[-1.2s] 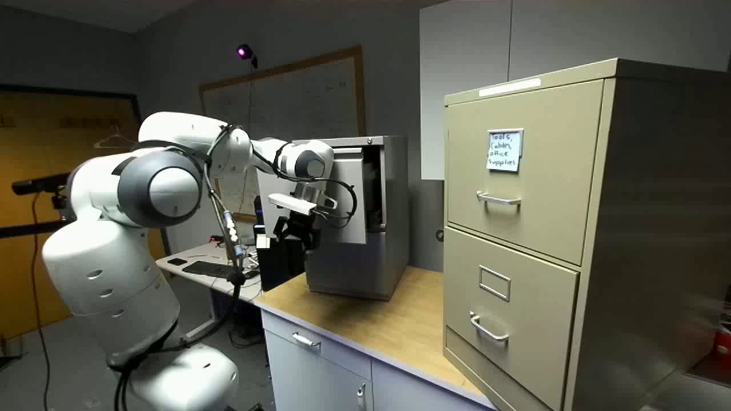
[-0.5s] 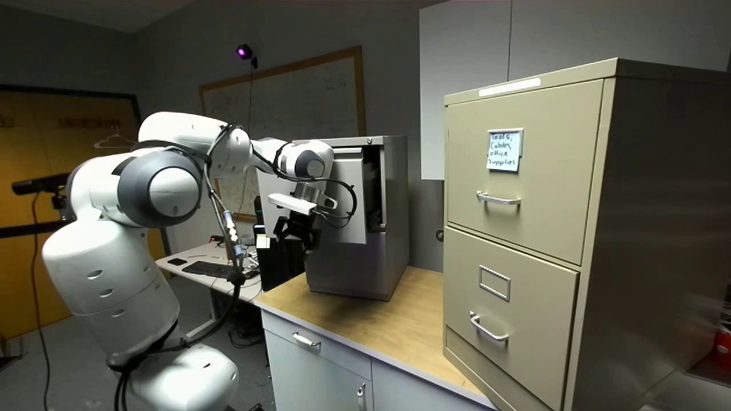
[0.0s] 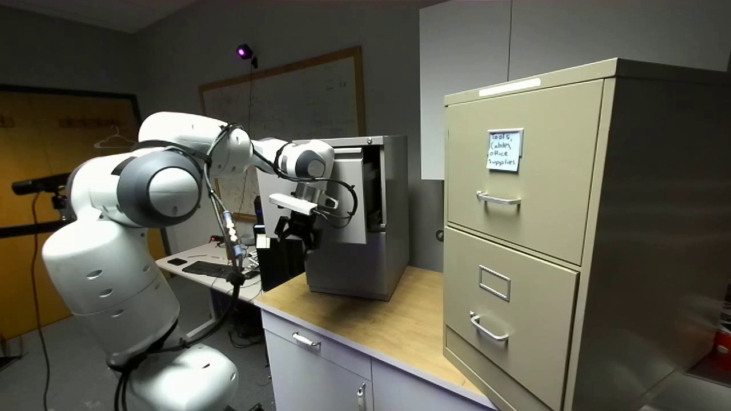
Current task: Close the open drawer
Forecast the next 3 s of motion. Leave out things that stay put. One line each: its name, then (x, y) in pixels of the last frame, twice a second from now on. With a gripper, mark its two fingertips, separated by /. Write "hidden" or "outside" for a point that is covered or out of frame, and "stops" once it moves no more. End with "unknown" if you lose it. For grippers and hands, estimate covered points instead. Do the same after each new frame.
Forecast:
gray filing cabinet drawer: (321, 196) (321, 196) (321, 196) (324, 195) (330, 192) (335, 189) (340, 187)
gripper: (304, 259)/(281, 250) (312, 243)/(289, 234) (319, 213)/(305, 209) (319, 196)/(318, 196) (332, 184)/(330, 183) (330, 175)/(329, 174) (317, 166)/(316, 165)

